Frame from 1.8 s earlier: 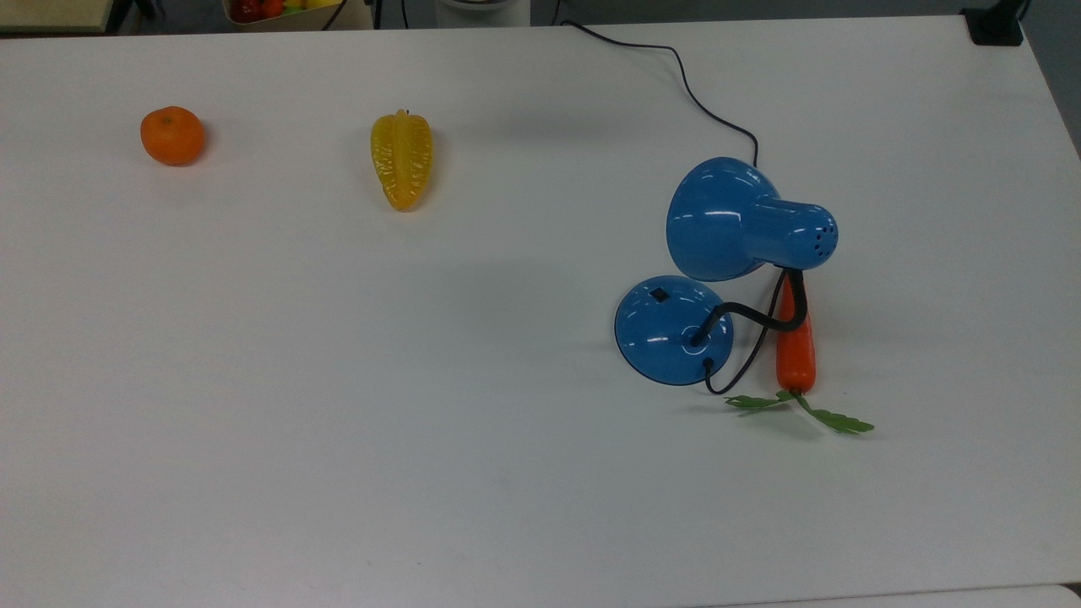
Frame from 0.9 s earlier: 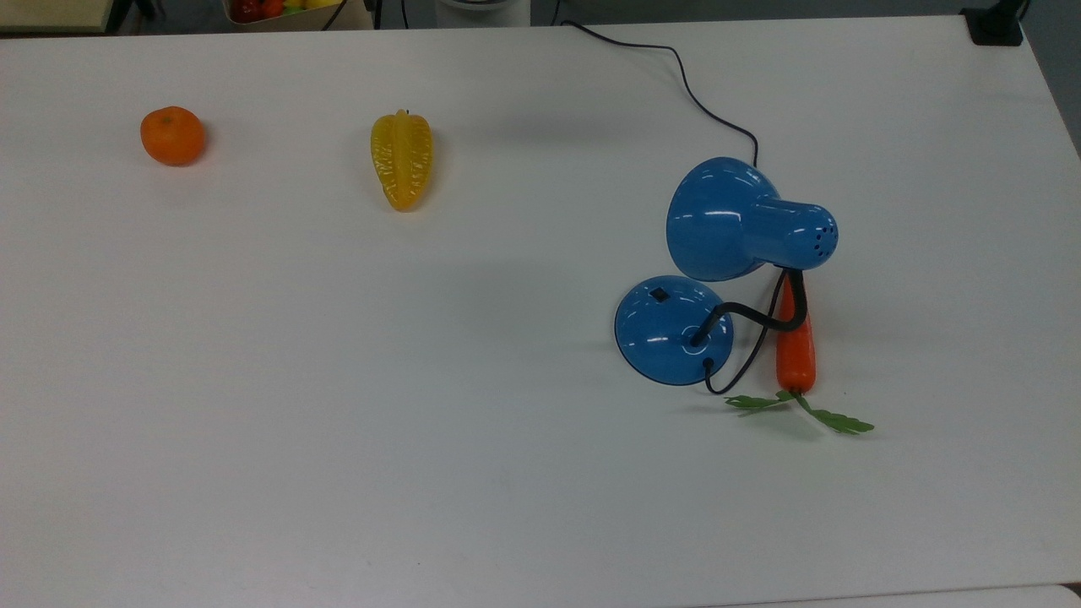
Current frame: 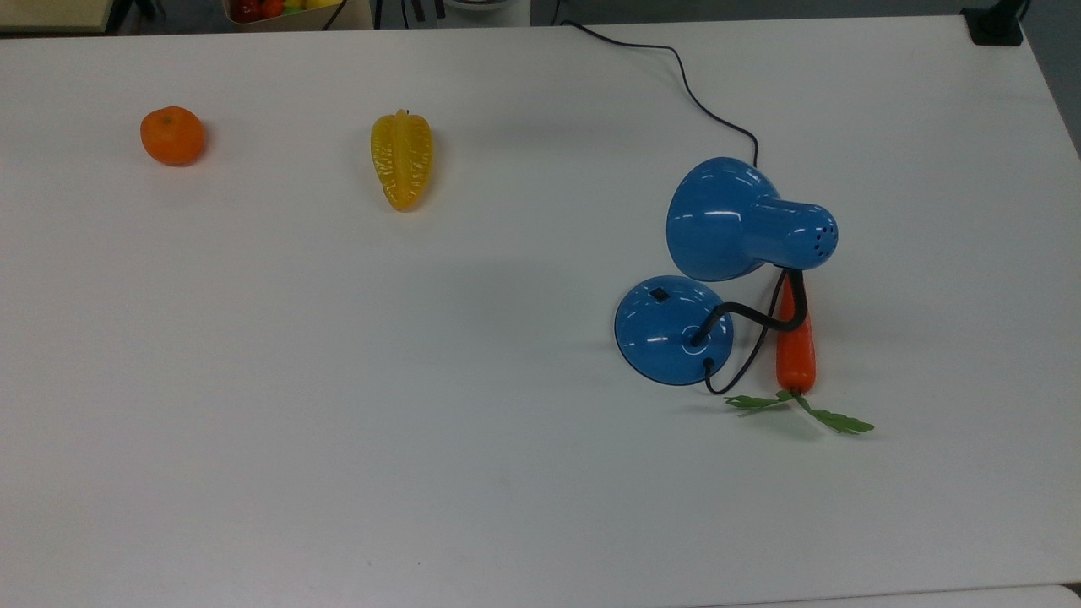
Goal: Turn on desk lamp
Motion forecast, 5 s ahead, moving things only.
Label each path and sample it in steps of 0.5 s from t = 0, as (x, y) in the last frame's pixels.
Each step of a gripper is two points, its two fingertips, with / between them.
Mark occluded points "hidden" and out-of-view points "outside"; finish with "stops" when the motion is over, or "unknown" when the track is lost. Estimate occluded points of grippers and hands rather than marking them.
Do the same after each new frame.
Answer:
gripper: (430, 17)/(444, 15) (449, 21)/(449, 21) (489, 60)/(491, 60) (549, 147)/(550, 146) (598, 189)/(599, 189) (631, 241)/(631, 241) (650, 282)/(651, 282) (664, 291)/(664, 291) (659, 298)/(659, 298) stops

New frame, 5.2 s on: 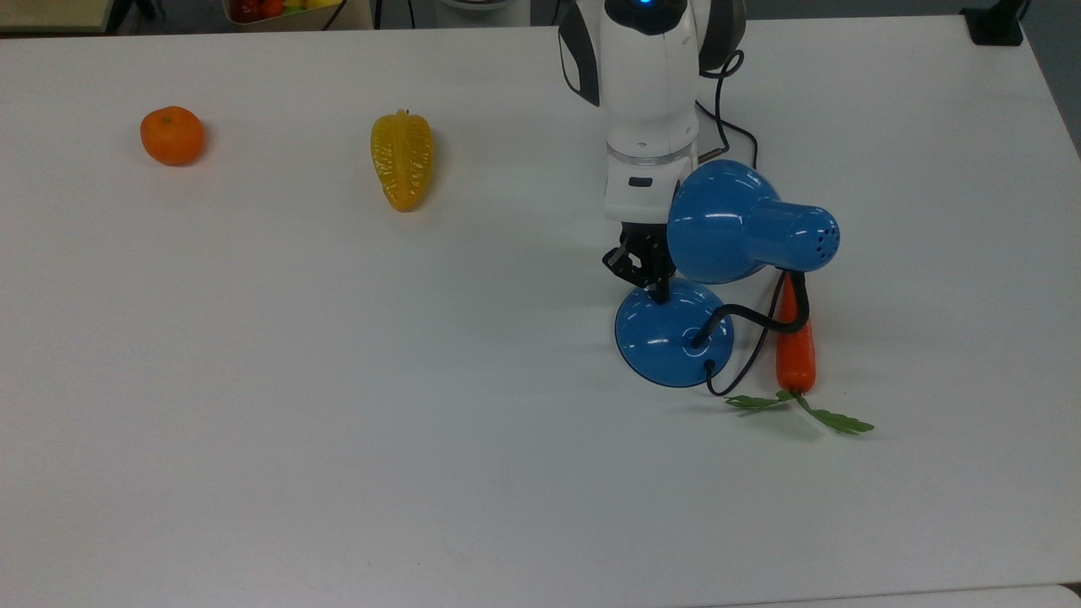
gripper: (660, 303)/(661, 303) (661, 303)/(662, 303) (662, 303)/(663, 303) (662, 304)/(663, 303) (660, 305)/(660, 304) (650, 298)/(650, 298) (595, 224)/(611, 216) (541, 133)/(610, 107) (495, 48)/(578, 31) (442, 20)/(532, 14) (428, 21)/(518, 11)

